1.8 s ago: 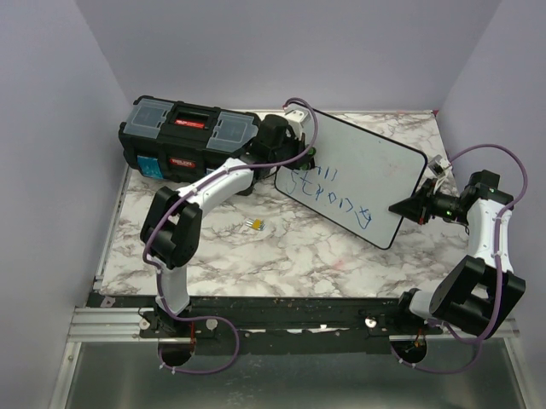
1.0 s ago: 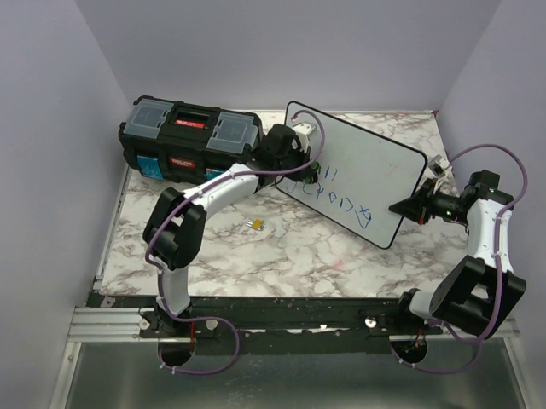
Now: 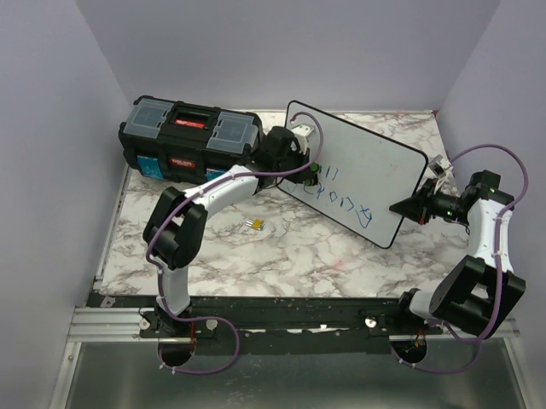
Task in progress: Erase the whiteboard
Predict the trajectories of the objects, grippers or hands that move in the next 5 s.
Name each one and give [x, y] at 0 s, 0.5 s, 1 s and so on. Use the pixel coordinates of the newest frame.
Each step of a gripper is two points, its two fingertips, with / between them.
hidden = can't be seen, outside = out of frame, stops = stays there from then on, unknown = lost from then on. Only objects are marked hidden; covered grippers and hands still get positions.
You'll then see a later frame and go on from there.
green and black eraser: [312, 173] [314, 174] [315, 176] [317, 177] [315, 183] [313, 193] [317, 190] [319, 186] [318, 160] [317, 174] [323, 170]
robot's left gripper: [310, 173]/[310, 173] [300, 166]/[300, 166] [313, 175]/[313, 175] [314, 176]/[315, 176] [311, 191]/[311, 191] [313, 187]/[314, 187] [316, 192]/[316, 192] [319, 187]/[319, 187] [318, 158]/[318, 158] [316, 177]/[316, 177] [323, 172]/[323, 172]

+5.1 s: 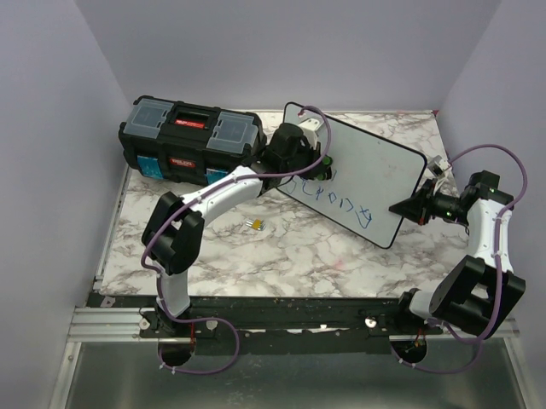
green and black eraser: [325, 167] [324, 187] [327, 164] [324, 175] [328, 171] [329, 172] [331, 173] [333, 177] [333, 188] [335, 183] [329, 181]
robot's left gripper: [325, 168]/[325, 168] [324, 188]/[325, 188] [327, 167]/[327, 167] [323, 179]/[323, 179] [328, 172]/[328, 172] [327, 181]/[327, 181] [333, 163]/[333, 163] [333, 184]/[333, 184] [334, 172]/[334, 172] [335, 185]/[335, 186] [328, 181]/[328, 181]

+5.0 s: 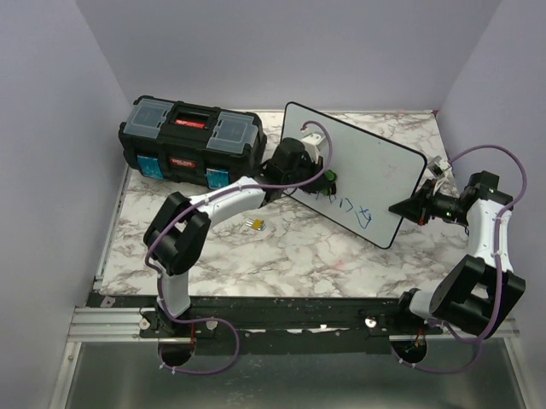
whiteboard with blue writing: [348, 173] [348, 174] [341, 179] [344, 181] [345, 181] [342, 180] stops
green and black eraser: [328, 181] [346, 166] [411, 185] [352, 147] [295, 140] [291, 173] [284, 190] [279, 188] [276, 203] [286, 183] [280, 197]
robot's left gripper: [328, 182]/[328, 182] [343, 161]/[344, 161] [410, 184]/[410, 184] [351, 147]/[351, 147] [295, 141]/[295, 141] [293, 177]/[293, 177] [283, 191]/[284, 191] [278, 188]/[278, 188] [278, 203]/[278, 203] [285, 184]/[286, 184] [276, 207]/[276, 207]

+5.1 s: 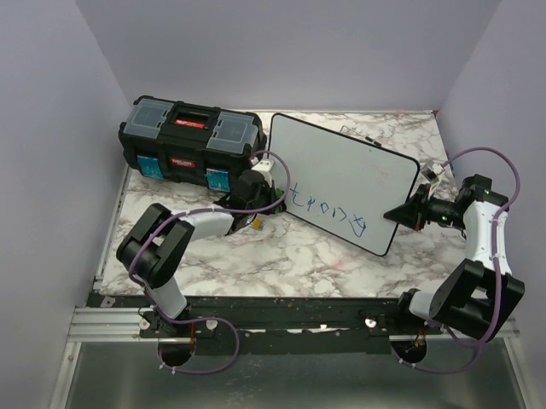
green and black eraser: [278, 200] [285, 187] [284, 204] [280, 207] [281, 208] [286, 208] [292, 214] [280, 208] [288, 214] [283, 212] [280, 213]
robot's left gripper: [279, 201]/[279, 201] [286, 187]/[287, 187] [287, 203]/[287, 203] [279, 203]/[279, 203] [275, 192]/[275, 192] [287, 205]/[287, 205] [294, 212]/[294, 212] [277, 200]/[277, 200] [288, 209]/[288, 209] [277, 206]/[277, 206] [278, 207]/[279, 207]

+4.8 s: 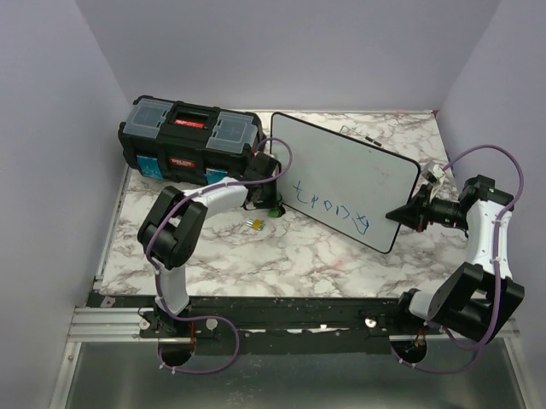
green and black eraser: [276, 210] [286, 218] [278, 215] [277, 214] [277, 214] [277, 213] [290, 220] [279, 211] [278, 209] [284, 206] [283, 211]
robot's left gripper: [276, 206]/[276, 206] [297, 220]/[297, 220] [272, 209]/[273, 209] [281, 209]/[281, 209] [282, 213]/[282, 213] [273, 205]/[273, 205] [293, 218]/[293, 218] [277, 205]/[278, 205] [278, 205]/[278, 205] [286, 201]/[287, 201] [284, 207]/[284, 207]

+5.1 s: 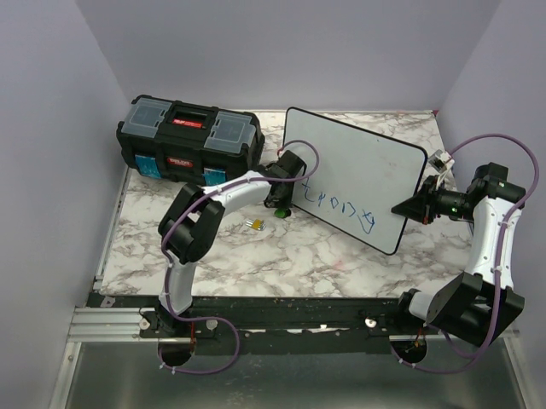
green and black eraser: [282, 212] [285, 214] [290, 216] [290, 216] [285, 213] [288, 220] [276, 211] [281, 214] [279, 219] [279, 218] [292, 229]
robot's left gripper: [283, 208]/[284, 208] [286, 209]/[287, 209] [292, 213]/[292, 213] [279, 201]/[279, 201] [278, 202]/[278, 202] [293, 217]/[293, 217] [271, 203]/[271, 203] [283, 209]/[283, 209] [288, 219]/[288, 219] [274, 210]/[275, 210] [296, 227]/[296, 227]

